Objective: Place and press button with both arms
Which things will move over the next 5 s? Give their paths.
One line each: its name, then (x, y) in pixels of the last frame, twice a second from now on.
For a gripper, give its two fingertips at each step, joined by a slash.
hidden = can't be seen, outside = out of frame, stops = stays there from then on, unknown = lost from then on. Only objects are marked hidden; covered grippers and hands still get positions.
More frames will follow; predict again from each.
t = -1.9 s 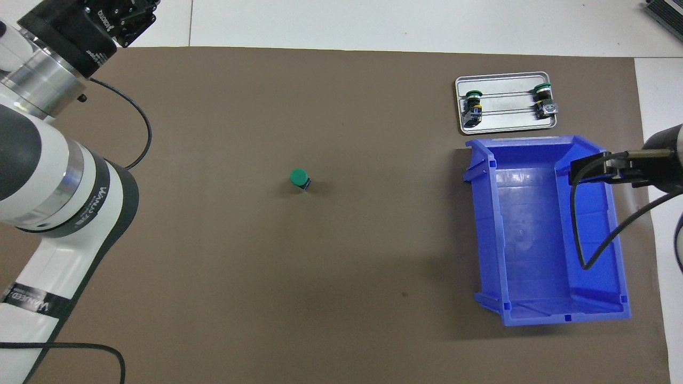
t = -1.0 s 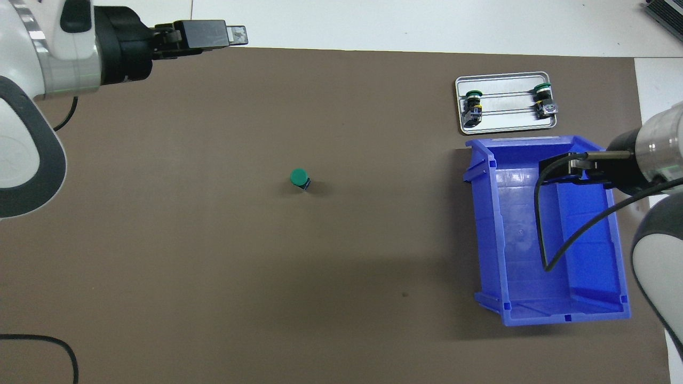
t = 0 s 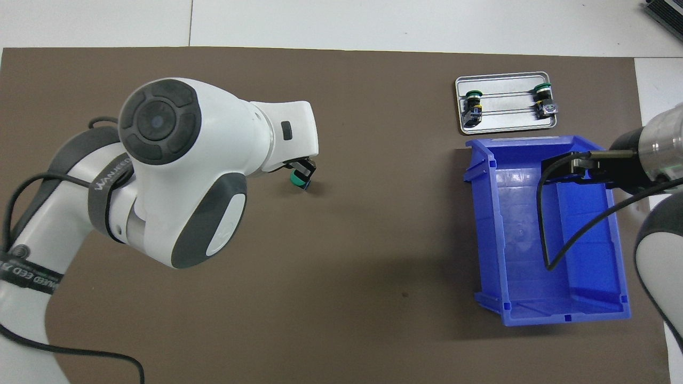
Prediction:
robot's left gripper: (304, 158)/(282, 142) (293, 176)/(292, 176) (299, 179)/(298, 178) (305, 179)/(304, 179) (304, 179)/(303, 178) (288, 157)/(282, 152) (202, 140)/(169, 119) (140, 144)/(86, 119) (133, 194)/(82, 173) (128, 204)/(72, 196) (108, 184)/(50, 180)
robot's right gripper: (606, 181)/(546, 178) (607, 181)/(547, 177) (607, 181)/(547, 177) (607, 181)/(547, 177) (605, 180)/(546, 175) (599, 181)/(540, 174) (527, 177)/(473, 167) (414, 161)/(368, 146) (345, 163)/(307, 148) (325, 171)/(291, 157) (319, 173)/(286, 161)

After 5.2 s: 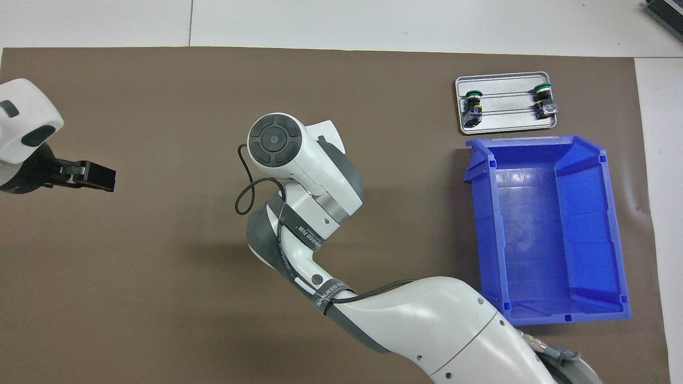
robot's left gripper: (107, 184)/(50, 180) (109, 179)/(52, 176) (94, 169)/(34, 164) (78, 170)/(17, 165) (83, 175)/(22, 169) (92, 194)/(34, 188) (98, 194)/(41, 189) (105, 194)/(50, 189) (105, 196)/(50, 191) (104, 200)/(48, 194) (98, 200)/(41, 195)
robot's right gripper: (320, 175)/(288, 163) (316, 183)/(287, 174) (310, 181)/(296, 176) (325, 166)/(310, 160) (409, 145)/(392, 140) (498, 137)/(479, 135) (565, 140)/(547, 143) (539, 143)/(523, 146) (528, 151)/(513, 153) (523, 157)/(509, 159) (531, 157)/(505, 158)

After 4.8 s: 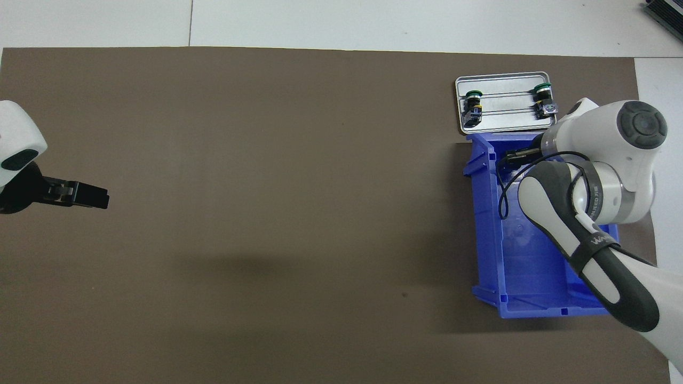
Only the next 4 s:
robot's right gripper: (523, 159)/(508, 160) (547, 154)/(508, 152) (598, 158)/(549, 152) (641, 151)/(583, 144) (638, 165)/(579, 158) stops

